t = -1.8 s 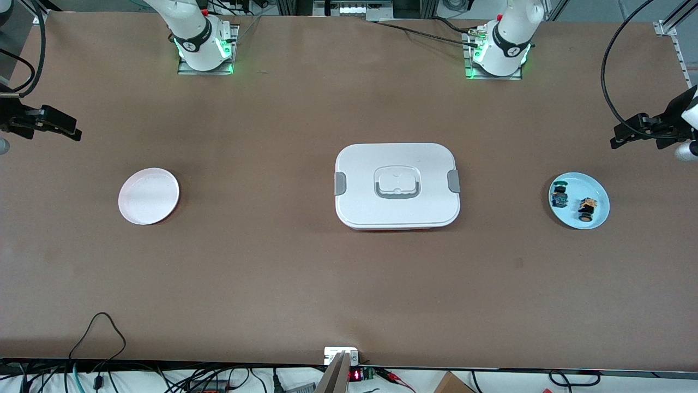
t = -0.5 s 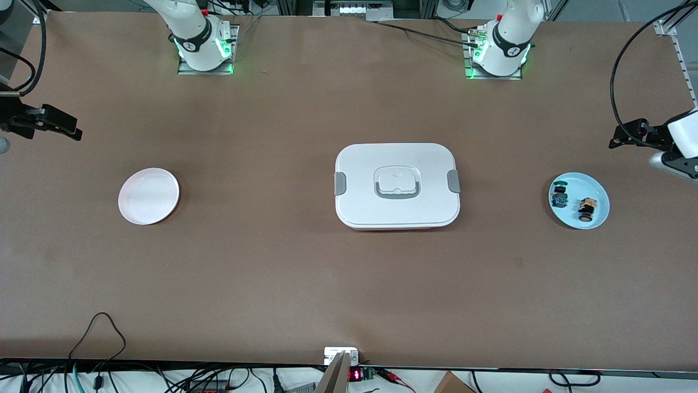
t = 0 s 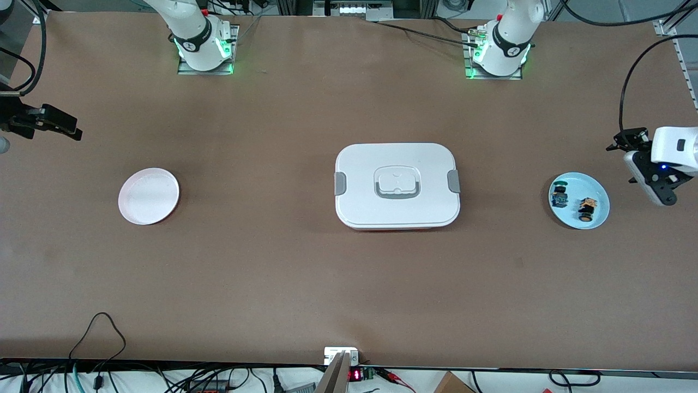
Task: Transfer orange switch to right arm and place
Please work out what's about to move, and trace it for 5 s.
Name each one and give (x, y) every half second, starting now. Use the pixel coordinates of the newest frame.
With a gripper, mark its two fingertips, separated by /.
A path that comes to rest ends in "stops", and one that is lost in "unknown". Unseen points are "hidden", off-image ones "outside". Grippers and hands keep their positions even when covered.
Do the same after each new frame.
orange and black switch: (587, 210) (587, 210) (587, 210) (587, 210) (587, 210) (588, 210) (592, 210) (587, 206) (563, 194) (504, 177) (437, 167)
robot's left gripper: (610, 150)/(629, 180) (605, 171)/(608, 203) (600, 187)/(599, 215) (592, 195)/(589, 221) (588, 198)/(586, 224) (585, 200)/(583, 225) (587, 206)/(585, 225) (591, 203)/(589, 224) (565, 182)/(561, 206) (501, 161)/(494, 187) (442, 153)/(436, 182)

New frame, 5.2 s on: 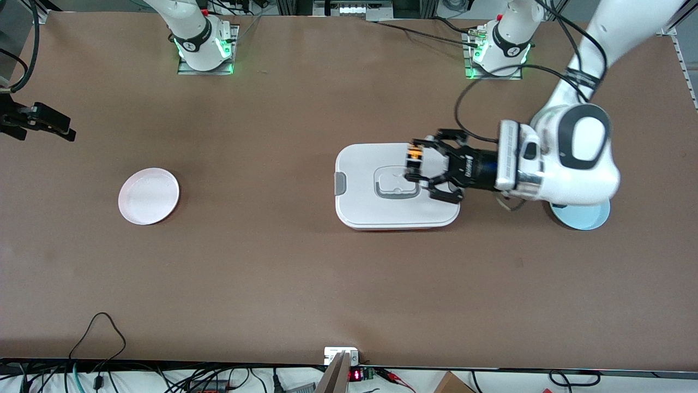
orange and black switch: (413, 163) (381, 139) (385, 138) (392, 136) (402, 129) stops
robot's left gripper: (412, 144)/(408, 175) (379, 120)/(376, 152) (381, 121)/(379, 153) (390, 118)/(387, 150) (400, 111)/(396, 143) stops
robot's right gripper: (27, 136)/(72, 137) (87, 151)/(115, 143) (150, 164)/(152, 152) (217, 160)/(207, 148) (295, 150)/(291, 138) (339, 152)/(335, 142) (379, 145)/(384, 133) (394, 135)/(398, 123) (401, 131)/(407, 118) (408, 129)/(412, 121) (410, 129)/(414, 121)

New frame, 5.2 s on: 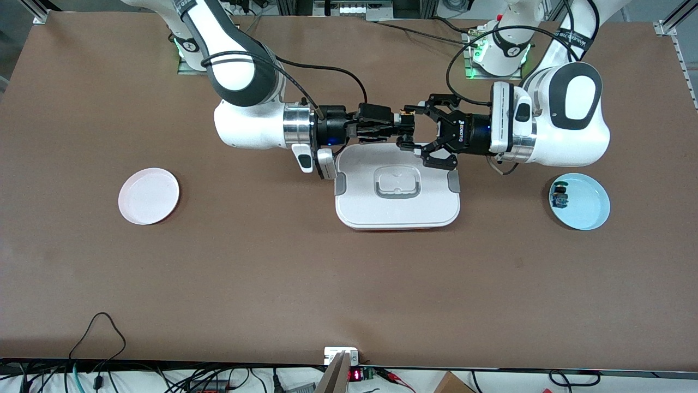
orange and black switch: (406, 131) (405, 131) (395, 139) (362, 157) (304, 166) (243, 161) (189, 154) (147, 161) (123, 178) (128, 184) (136, 188)
robot's left gripper: (403, 111)/(401, 144) (442, 112)/(440, 156) (516, 142)/(520, 183) (600, 147)/(608, 188) (660, 119)/(682, 164) (678, 141)/outside (687, 137)/outside (645, 93)/outside (629, 117)/(682, 135) (598, 137)/(644, 146) (606, 134)/(653, 142)
robot's right gripper: (411, 129)/(414, 121) (411, 129)/(414, 121) (406, 135)/(409, 127) (369, 154)/(370, 146) (314, 168)/(314, 160) (244, 162)/(243, 154) (193, 153)/(196, 144) (140, 159)/(147, 148) (115, 183)/(121, 170) (122, 191)/(125, 179) (129, 197)/(132, 185)

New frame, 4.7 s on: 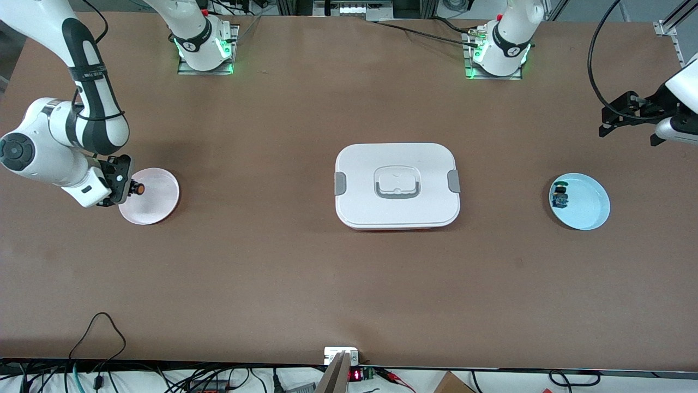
orange and black switch: (132, 187) (140, 189) (148, 192) stops
robot's right gripper: (126, 194)/(129, 182) (134, 197)/(136, 185) (142, 199)/(143, 188) (146, 200)/(148, 188) (146, 200)/(148, 188) (142, 202)/(144, 186) (122, 214)/(129, 186) (90, 216)/(108, 186) (72, 197)/(102, 173) (87, 163)/(118, 155) (74, 158)/(109, 157)

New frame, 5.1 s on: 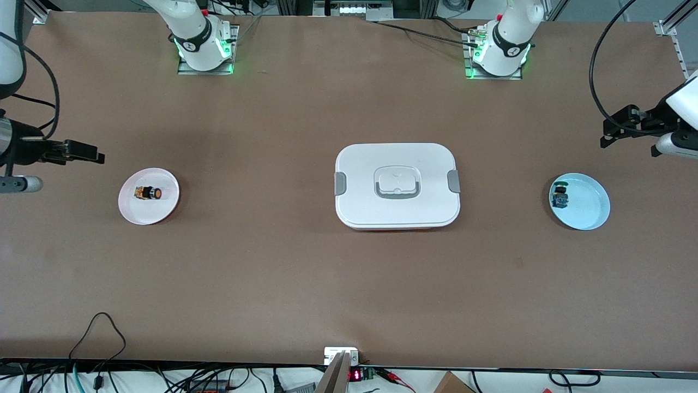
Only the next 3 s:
robot's right gripper: (66, 160)/(101, 159) (56, 165)/(97, 167) (55, 165)/(97, 167) (37, 158)/(81, 161) (26, 144)/(72, 147) (33, 144)/(76, 147) (25, 140)/(70, 143)

